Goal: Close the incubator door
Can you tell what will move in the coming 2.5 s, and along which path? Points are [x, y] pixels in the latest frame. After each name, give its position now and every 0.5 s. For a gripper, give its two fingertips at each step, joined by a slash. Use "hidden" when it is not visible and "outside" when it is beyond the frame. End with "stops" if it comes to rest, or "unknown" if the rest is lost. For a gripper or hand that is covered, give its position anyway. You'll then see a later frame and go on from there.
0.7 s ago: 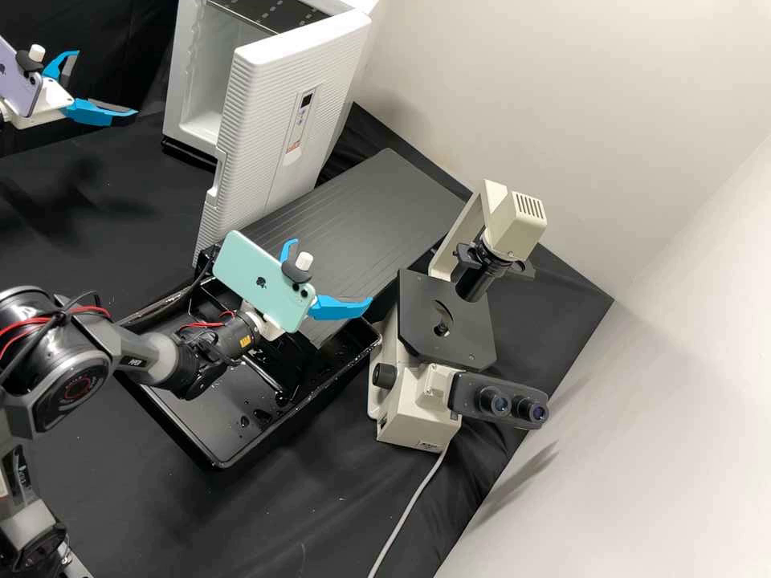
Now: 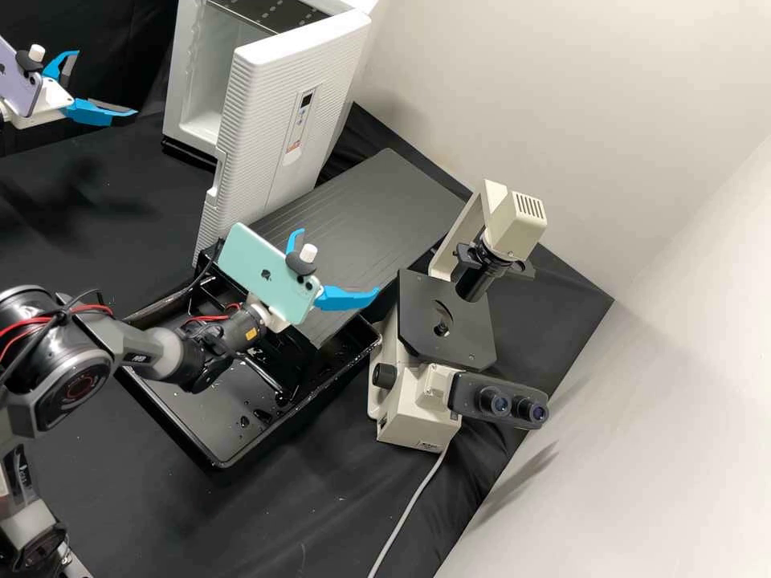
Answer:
white ribbed incubator door: [279, 130] [279, 130] [279, 130] [279, 130] [265, 120] [248, 102]
right gripper: [305, 229]/[381, 287] [349, 172]/[428, 223] [393, 116]/[475, 159] [342, 54]/[437, 83] [325, 24]/[392, 40] [257, 4]/[350, 7]

